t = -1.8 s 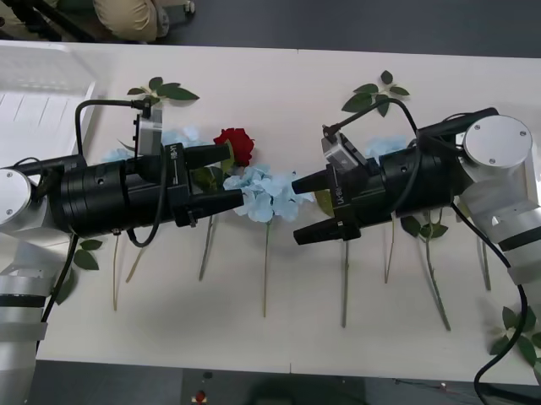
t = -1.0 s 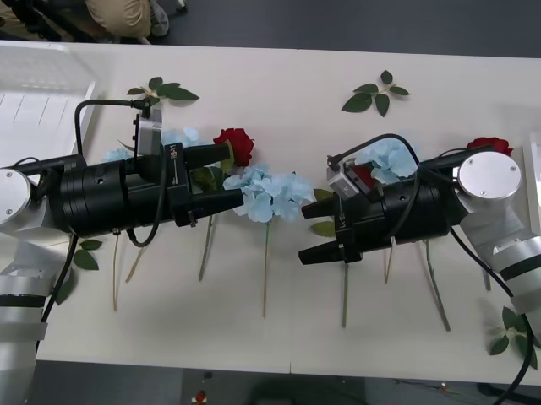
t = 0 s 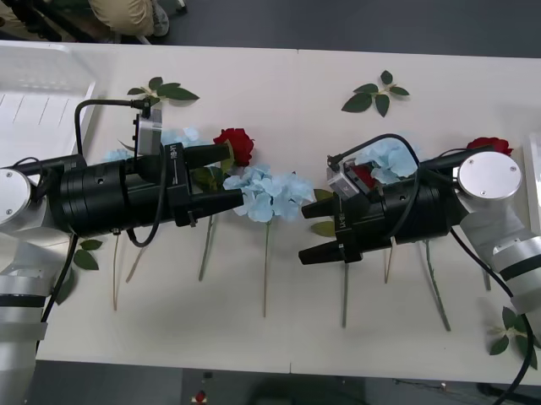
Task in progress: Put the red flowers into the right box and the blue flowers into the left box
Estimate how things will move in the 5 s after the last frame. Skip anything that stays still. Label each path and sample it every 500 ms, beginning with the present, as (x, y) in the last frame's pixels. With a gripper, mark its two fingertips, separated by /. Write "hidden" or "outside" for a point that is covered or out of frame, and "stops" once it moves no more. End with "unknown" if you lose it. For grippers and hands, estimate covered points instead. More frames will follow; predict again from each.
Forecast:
robot's left gripper: (241, 193)/(230, 152) (241, 193)/(230, 152) (241, 193)/(230, 152) (241, 193)/(230, 152) (241, 193)/(230, 152) (240, 194)/(229, 153) (194, 191)/(187, 135) (125, 174)/(103, 148) (99, 187)/(66, 167) (121, 223)/(89, 199) (143, 221)/(115, 202)
robot's right gripper: (299, 254)/(301, 214) (299, 254)/(301, 214) (299, 254)/(301, 214) (299, 254)/(301, 214) (299, 254)/(301, 214) (321, 230)/(318, 183) (372, 161)/(390, 144) (414, 160)/(457, 167) (451, 160)/(497, 181) (468, 167)/(511, 190) (480, 182)/(527, 197)

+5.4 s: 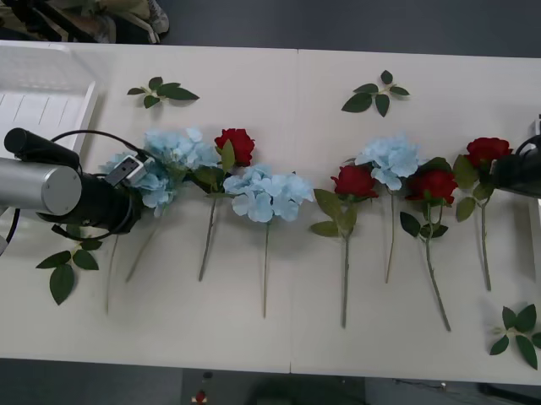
light blue hydrangea: (124, 213) (76, 170) hidden (3, 154) (16, 146) (30, 137) stops
red rose: (483, 198) (483, 200) (480, 194) (515, 165) hidden hidden hidden hidden hidden hidden hidden
green leaf sprig: (70, 261) (30, 237) (29, 240) stops
robot's left gripper: (137, 214)/(131, 209) (82, 168)/(81, 167) outside outside outside outside outside (131, 176)/(107, 144) (172, 193)/(148, 159) (184, 217)/(161, 188) (177, 201)/(175, 198)
robot's right gripper: (486, 178)/(534, 189) (458, 189)/(493, 195) (478, 191)/(478, 192) (515, 162)/(515, 162) outside outside outside (510, 160)/outside (445, 220)/(489, 224) (407, 222)/(450, 223) (401, 219)/(437, 222)

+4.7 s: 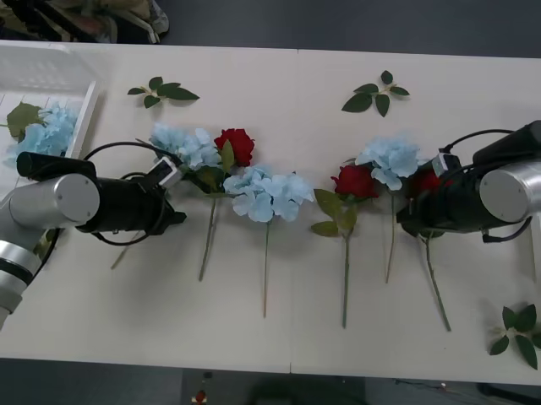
light blue hydrangea: (171, 181) (176, 175) (85, 101) (3, 83) (4, 97) (8, 106) (12, 100) stops
red rose: (429, 233) (429, 233) (428, 235) (509, 177) hidden hidden hidden hidden hidden hidden hidden
robot's left gripper: (183, 214)/(169, 196) (175, 191)/(174, 191) (69, 129)/(69, 129) outside outside outside outside (58, 136)/(12, 112) (168, 181)/(133, 160) (203, 224)/(174, 200) (228, 223)/(199, 203)
robot's right gripper: (400, 218)/(442, 223) (409, 220)/(430, 221) (423, 219)/(424, 219) (510, 163)/(510, 163) outside outside outside outside (492, 169)/(534, 171) (415, 198)/(452, 192) (377, 210)/(411, 204)

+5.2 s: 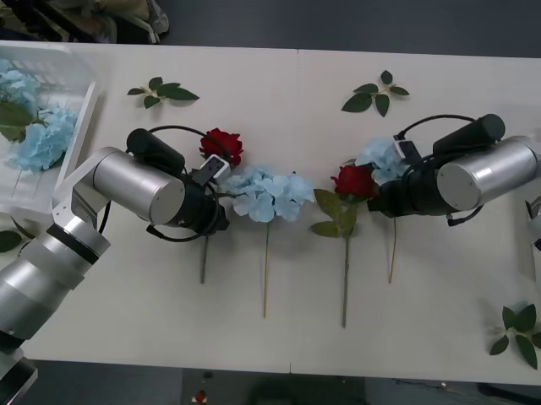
light blue hydrangea: (395, 192) (395, 192) (419, 171) (462, 126) (481, 109) (487, 123) (490, 146) (474, 171) (447, 194) (442, 199) (442, 199)
red rose: (214, 191) (212, 191) (217, 186) (198, 137) (195, 69) (269, 62) (362, 70) (397, 78) (407, 83) stops
robot's left gripper: (225, 223)/(199, 204) (214, 207)/(207, 201) (207, 202)/(207, 202) (151, 141)/(151, 141) (181, 77)/(181, 77) (259, 95)/(259, 95) (346, 114)/(345, 114) (388, 127)/(388, 126) stops
robot's right gripper: (371, 206)/(405, 201) (387, 199)/(395, 198) (407, 188)/(408, 188) (466, 135)/(466, 134) (473, 121)/(473, 121) (458, 130)/(458, 129) (477, 153)/(478, 153) (475, 169)/(485, 171) (472, 171)/(494, 173) (477, 159)/(487, 141) (477, 218)/(481, 193)

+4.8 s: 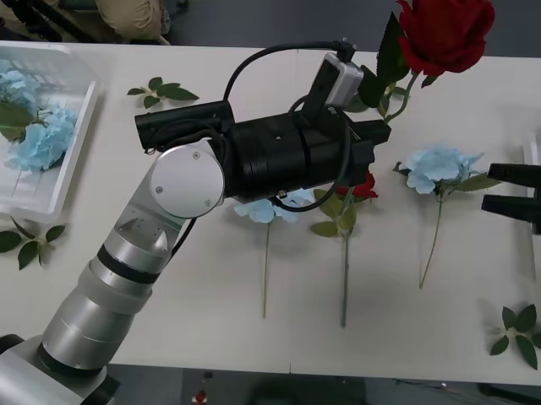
red rose: (409, 84) (409, 84) (409, 84) (399, 86) (392, 88) (392, 88) (457, 93) hidden hidden hidden hidden
robot's left gripper: (388, 128)/(387, 128) (387, 128)/(387, 128) (387, 128)/(387, 128) (378, 126)/(378, 125) (375, 127)/(375, 126) (383, 134)/(350, 105) (400, 153)/(360, 115) (341, 158)/(309, 127) (280, 207)/(245, 192) (250, 234)/(208, 220) (274, 237)/(232, 225)
robot's right gripper: (485, 196)/(490, 169) (444, 221)/(447, 198) (362, 197)/(367, 174) (312, 184)/(318, 172) (315, 180)/(315, 180) (319, 182)/(319, 182) (384, 199)/(384, 198) outside outside outside outside

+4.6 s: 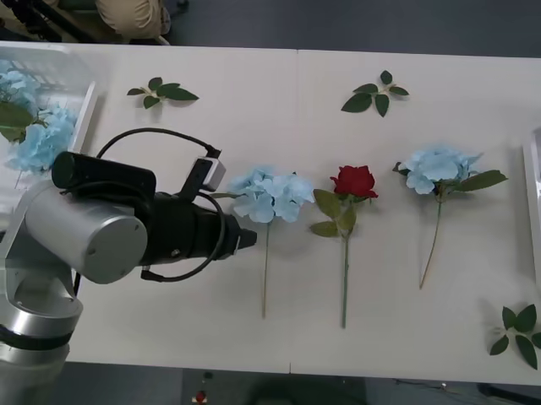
light blue hydrangea: (267, 224) (267, 224) (267, 224) (266, 223) (257, 218) (222, 198) (104, 134) (13, 117) (3, 140) (3, 142) (8, 156)
light blue hydrangea: (442, 199) (442, 199) (442, 199) (442, 199) (442, 199) (443, 201) (449, 202) (457, 184) (486, 150) (446, 110) (330, 84)
robot's left gripper: (252, 237)/(210, 223) (276, 241)/(235, 229) (274, 226)/(234, 214) (275, 222)/(243, 209) (255, 216)/(255, 216) (240, 206)/(240, 206) (76, 120)/(76, 120) outside outside outside outside
robot's right gripper: outside outside outside (505, 206)/(538, 217) (457, 208)/(487, 217) (430, 213)/(458, 220) (445, 216)/(446, 217) (437, 199)/(437, 199) (480, 174)/(480, 174) (423, 142)/(423, 142) (315, 118)/(315, 118)

